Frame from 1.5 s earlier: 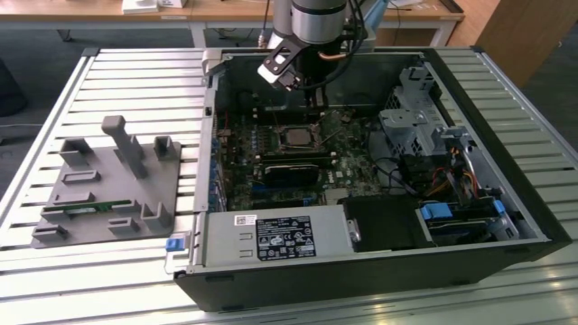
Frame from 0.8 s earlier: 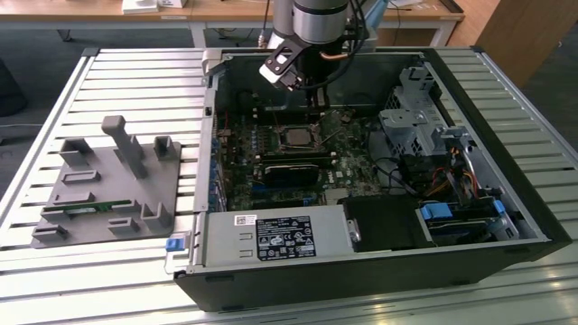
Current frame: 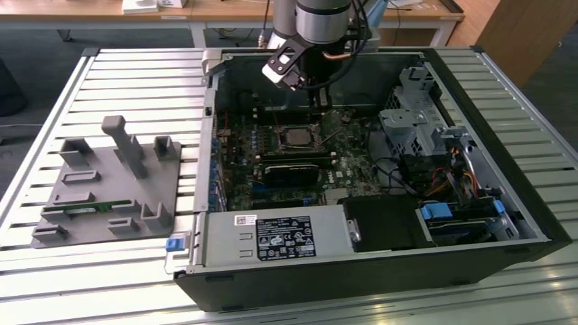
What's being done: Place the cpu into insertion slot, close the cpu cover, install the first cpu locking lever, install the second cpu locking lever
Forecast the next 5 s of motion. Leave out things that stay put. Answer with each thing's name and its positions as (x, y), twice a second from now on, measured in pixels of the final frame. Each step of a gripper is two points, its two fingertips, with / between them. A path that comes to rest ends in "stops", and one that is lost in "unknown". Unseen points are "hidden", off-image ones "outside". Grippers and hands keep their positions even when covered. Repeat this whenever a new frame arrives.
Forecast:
gripper: (314, 125)/(314, 125) (316, 125)/(316, 125) (319, 125)/(319, 125) (321, 125)/(321, 125) (322, 122)/(322, 122) (323, 120)/(323, 120) (324, 119)/(324, 119) (327, 119)/(327, 119) (329, 119)/(329, 119) stops

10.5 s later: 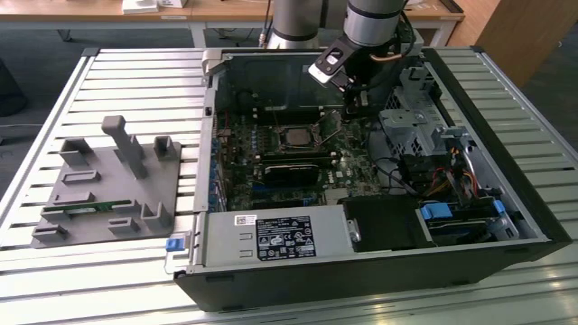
metal CPU socket cover: (330, 126) (329, 126) (327, 125) (326, 125) (326, 124) (325, 123) (324, 123) (322, 123) (320, 122) stops
gripper: (346, 124)/(346, 123) (343, 124)/(343, 124) (340, 124)/(340, 124) (338, 124)/(338, 124) (337, 125)/(337, 124) (336, 125)/(336, 125) (335, 125)/(334, 125) (333, 125)/(332, 125) (331, 125)/(331, 125) stops

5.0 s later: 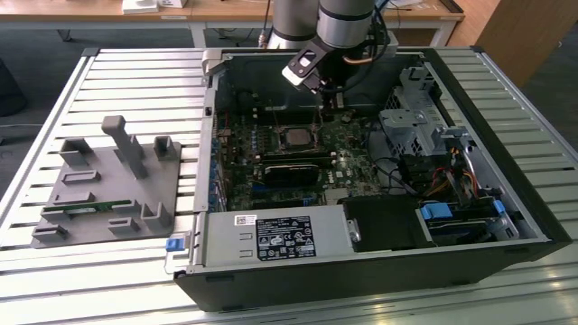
metal CPU socket cover: (317, 122) (309, 124) (303, 128) (298, 135) stops
gripper: (326, 126)/(326, 125) (324, 126)/(324, 125) (322, 126)/(322, 126) (320, 126)/(320, 126) (319, 126)/(319, 126) (318, 126)/(318, 126) (317, 126)/(317, 126) stops

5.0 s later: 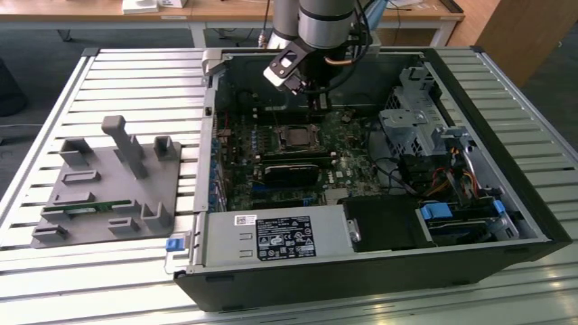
gripper: (313, 126)/(313, 126) (311, 127)/(311, 126) (310, 127)/(310, 126) (307, 127)/(307, 127) (302, 127)/(302, 127) (299, 129)/(299, 129) (297, 133)/(297, 132) (294, 135)/(294, 135) (292, 138)/(292, 137) (290, 139)/(290, 139) (289, 141)/(289, 141)

